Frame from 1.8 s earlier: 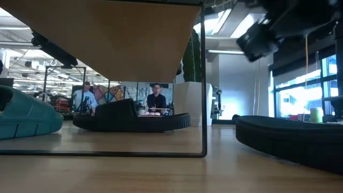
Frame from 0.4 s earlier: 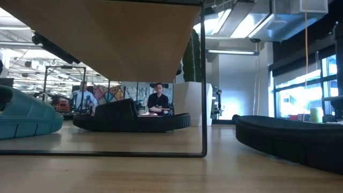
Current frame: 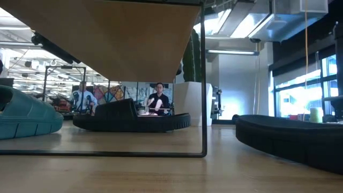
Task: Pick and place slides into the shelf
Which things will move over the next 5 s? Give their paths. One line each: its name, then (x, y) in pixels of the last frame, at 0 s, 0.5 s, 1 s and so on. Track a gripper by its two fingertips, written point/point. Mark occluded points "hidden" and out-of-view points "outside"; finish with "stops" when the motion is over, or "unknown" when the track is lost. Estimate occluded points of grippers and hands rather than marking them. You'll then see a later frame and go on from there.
black slide sandal: (305, 142) (295, 138) (287, 127) (285, 130) (281, 132) (278, 133) (278, 133) (279, 115) (295, 96) (287, 103) (285, 112)
robot's left gripper: (72, 65)/(79, 65) (72, 65)/(79, 65) (72, 65)/(79, 65) (71, 65)/(79, 65) (71, 65)/(79, 65) (72, 65)/(79, 65) (72, 65)/(79, 65) (72, 65)/(79, 65) (72, 65)/(79, 65) (77, 63)/(84, 62) (80, 62)/(88, 59)
robot's right gripper: outside outside outside outside outside outside outside outside outside (311, 90)/(312, 90) (305, 102)/(306, 101)

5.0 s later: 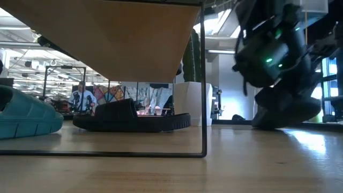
black slide sandal: (285, 112) (269, 119) stops
robot's left gripper: (80, 62)/(88, 59) (80, 62)/(88, 59) (80, 62)/(88, 60) (79, 62)/(87, 60) (79, 63)/(86, 61) (78, 65)/(85, 62) (78, 65)/(85, 62) (69, 70)/(75, 67) stops
robot's right gripper: (305, 102)/(306, 101) (285, 116)/(287, 115) (282, 119)/(287, 114) (268, 102)/(276, 90) (236, 92)/(237, 86) (222, 58)/(224, 63) (235, 65)/(238, 69) (242, 71)/(247, 78) (249, 96)/(254, 104) (263, 104)/(268, 114) (274, 111)/(279, 123)

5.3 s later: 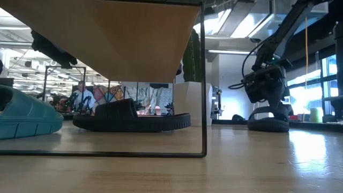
black slide sandal: (269, 120) (269, 120) (269, 118) (258, 116) (248, 105) (239, 94) (235, 96) (231, 106) (215, 113) (211, 115) (207, 117)
robot's right gripper: (272, 112)/(277, 123) (272, 113)/(277, 124) (270, 120)/(271, 121) (255, 117)/(255, 117) (245, 88)/(246, 88) (230, 83)/(231, 84) (213, 94)/(213, 95) (213, 100)/(213, 101) (190, 104)/(191, 105) (182, 108)/(183, 109) (180, 105)/(184, 111)

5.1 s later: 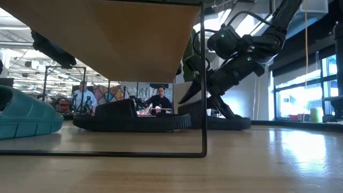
black slide sandal: (206, 117) (207, 118) (207, 118) (210, 118) (212, 118) (213, 118) (213, 118) (213, 118) (213, 118) (212, 119) (208, 119)
robot's right gripper: (179, 104)/(185, 112) (178, 102)/(186, 113) (182, 102)/(190, 113) (191, 101)/(199, 111) (215, 91)/(221, 98) (252, 99)/(262, 104) (255, 104)/(266, 108) (253, 112)/(264, 116) (247, 121)/(258, 128) (248, 126)/(251, 128) (244, 124)/(247, 126)

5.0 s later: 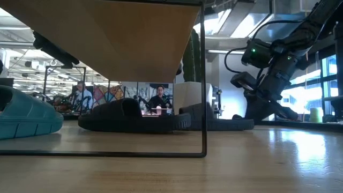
black slide sandal: (208, 119) (189, 119) (169, 118) (150, 118) stops
robot's right gripper: (244, 124)/(247, 126) (229, 114)/(232, 116) (209, 112)/(211, 115) (182, 122)/(184, 124) (179, 121)/(182, 124) (175, 116)/(186, 127) (174, 113)/(188, 125) (200, 100)/(214, 109) (221, 88)/(224, 90) (201, 85)/(201, 90) (163, 115)/(167, 112)

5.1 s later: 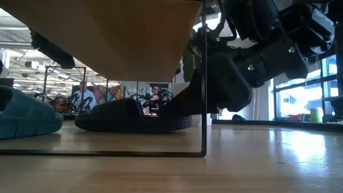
robot's left gripper: (68, 70)/(73, 69) (68, 70)/(73, 69) (68, 70)/(73, 69) (67, 70)/(73, 69) (67, 71)/(73, 69) (57, 80)/(58, 73) (60, 99)/(54, 93) (70, 106)/(66, 105) (70, 117)/(68, 120) (71, 117)/(71, 120) (67, 121)/(66, 123)
robot's right gripper: (160, 114)/(164, 112) (151, 123)/(157, 121) (147, 115)/(155, 116) (148, 120)/(157, 118) (153, 123)/(161, 119) (197, 116)/(200, 112) (192, 101)/(196, 101) (191, 103)/(196, 102) (191, 105)/(197, 103) (192, 106)/(198, 105) (202, 95)/(196, 101)

